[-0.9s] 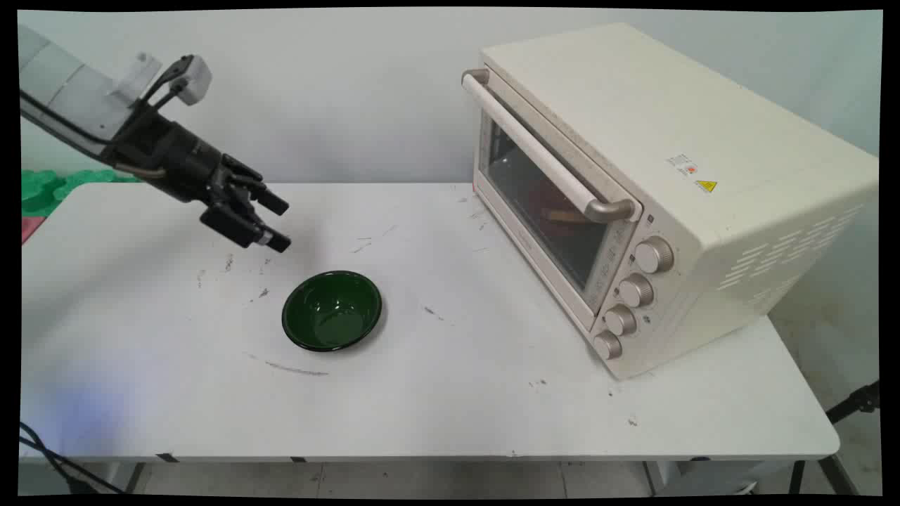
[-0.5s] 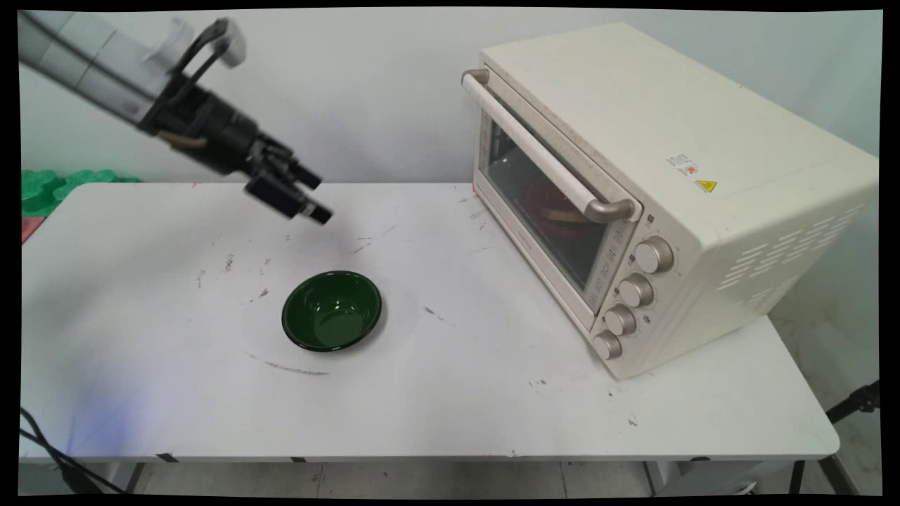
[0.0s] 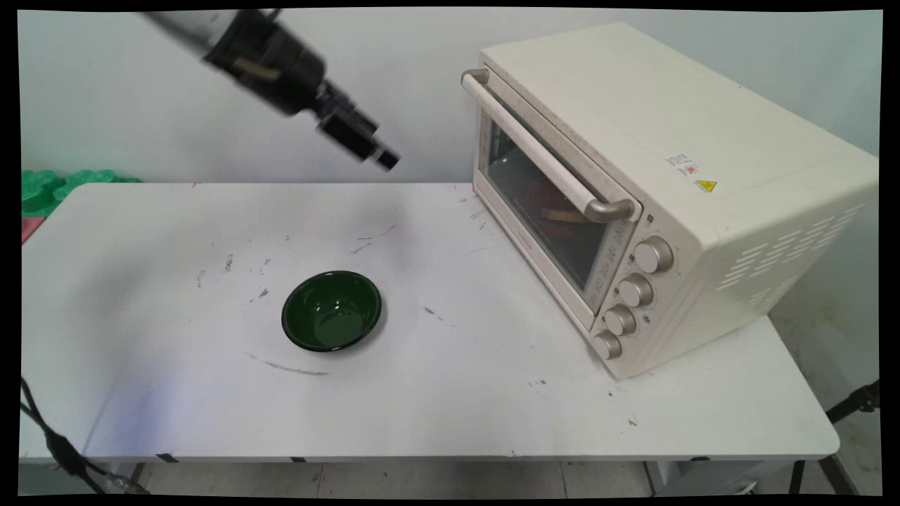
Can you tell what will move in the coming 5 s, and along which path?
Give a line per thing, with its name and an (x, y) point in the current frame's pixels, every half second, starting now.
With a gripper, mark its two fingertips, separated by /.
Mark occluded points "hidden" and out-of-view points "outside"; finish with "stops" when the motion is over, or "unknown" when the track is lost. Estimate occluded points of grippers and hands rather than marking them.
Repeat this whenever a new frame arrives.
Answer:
oven door with glass window and handle: (546, 195) (546, 195) (546, 195) (546, 195) (546, 195) (546, 195) (546, 195) (539, 197) (523, 204) (501, 217) (486, 230)
black two-finger gripper: (392, 164)/(375, 132) (461, 100)/(450, 82) (510, 75)/(503, 64) (537, 81)/(529, 70) (537, 101)/(530, 90) (537, 117)/(530, 107) (537, 129)/(530, 119) (527, 140)/(520, 130) (498, 157)/(492, 148) (461, 189)/(455, 179) (438, 216)/(432, 206)

